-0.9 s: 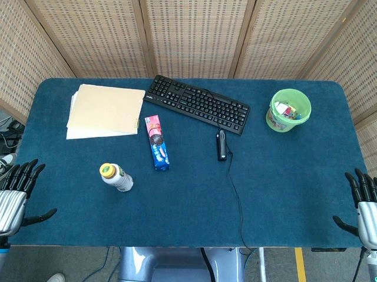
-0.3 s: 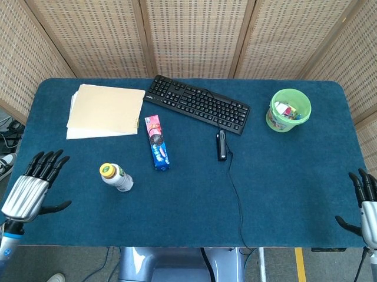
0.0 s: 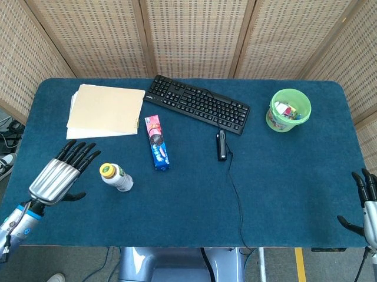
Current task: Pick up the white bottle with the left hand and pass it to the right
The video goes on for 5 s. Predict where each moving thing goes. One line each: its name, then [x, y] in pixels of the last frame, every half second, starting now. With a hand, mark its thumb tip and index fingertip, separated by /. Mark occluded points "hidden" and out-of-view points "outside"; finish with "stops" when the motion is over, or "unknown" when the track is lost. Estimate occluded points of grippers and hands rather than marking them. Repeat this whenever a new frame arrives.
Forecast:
white bottle with yellow cap: [117, 177] [117, 177] [117, 177] [117, 177] [123, 168] [160, 163] [194, 161] [206, 160] [209, 158] [208, 156] [210, 153]
left robot hand: [86, 194]/[101, 152] [104, 190]/[124, 149] [111, 189]/[128, 155] [113, 186]/[122, 160] [118, 176]/[125, 151] [153, 173]/[161, 145] [186, 170]/[195, 142] [199, 170]/[208, 140] [204, 170]/[211, 139] [203, 168]/[211, 137] [203, 170]/[215, 129]
right robot hand: [338, 217]/[352, 172] [338, 217]/[352, 172] [338, 216]/[353, 172] [339, 215]/[354, 172] [332, 213]/[347, 169] [294, 196]/[303, 150] [253, 184]/[256, 137] [226, 182]/[226, 136] [206, 177]/[209, 137] [200, 172]/[203, 137] [201, 165]/[203, 136]

